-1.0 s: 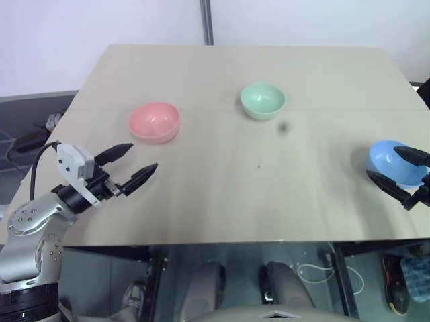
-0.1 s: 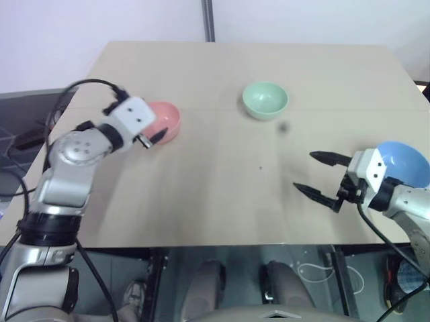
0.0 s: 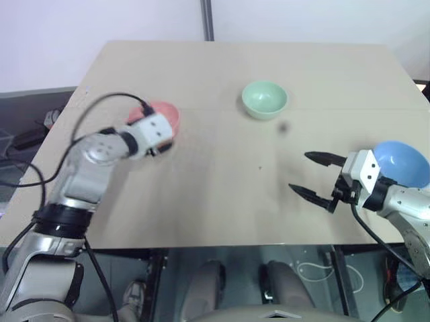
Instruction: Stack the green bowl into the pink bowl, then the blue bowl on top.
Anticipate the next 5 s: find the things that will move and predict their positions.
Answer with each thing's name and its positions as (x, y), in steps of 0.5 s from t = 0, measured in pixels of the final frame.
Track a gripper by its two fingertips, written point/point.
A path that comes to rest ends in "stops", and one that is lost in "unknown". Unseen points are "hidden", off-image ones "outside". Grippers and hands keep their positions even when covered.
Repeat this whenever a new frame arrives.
pink bowl: (155, 123) (182, 115) (253, 154) (257, 146) (253, 139) (252, 138) (252, 138) (252, 138) (248, 138) (252, 138) (254, 138)
green bowl: (265, 101) (265, 99) (265, 99) (265, 99) (260, 98) (259, 98) (259, 98) (261, 96) (271, 72) (261, 91) (258, 112)
blue bowl: (400, 164) (400, 164) (400, 164) (400, 164) (397, 160) (396, 159) (396, 159) (396, 159) (392, 157) (395, 160) (395, 161)
left gripper: (149, 125)/(173, 143) (192, 130)/(199, 137) (255, 169)/(253, 180) (257, 144)/(256, 172) (236, 128)/(246, 159) (191, 135)/(213, 158) (175, 143)/(199, 168) (165, 144)/(193, 168) (168, 140)/(196, 164) (177, 138)/(200, 165) (189, 138)/(206, 170)
right gripper: (304, 154)/(288, 184) (310, 156)/(291, 183) (329, 162)/(306, 188) (329, 159)/(306, 185) (323, 134)/(300, 159) (299, 94)/(284, 121) (271, 101)/(272, 121) (272, 109)/(273, 114) (276, 98)/(276, 102) (298, 122)/(295, 127) (344, 142)/(335, 151)

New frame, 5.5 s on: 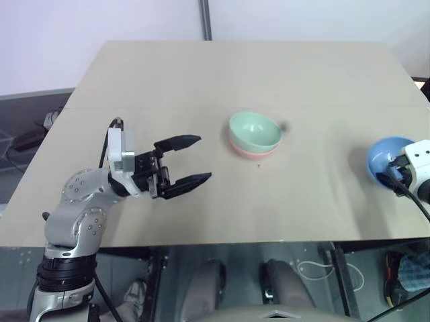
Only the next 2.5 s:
blue bowl: (396, 162) (396, 162) (402, 159) (371, 150) (316, 139) (261, 128)
left gripper: (201, 138)/(212, 174) (200, 142)/(211, 178) (201, 144)/(211, 180) (196, 143)/(209, 176) (187, 141)/(206, 170) (178, 140)/(202, 164)
right gripper: (390, 163)/(376, 175) (395, 138)/(366, 149) (387, 149)/(366, 159) (357, 145)/(345, 157) (317, 127)/(302, 148) (277, 109)/(259, 140)

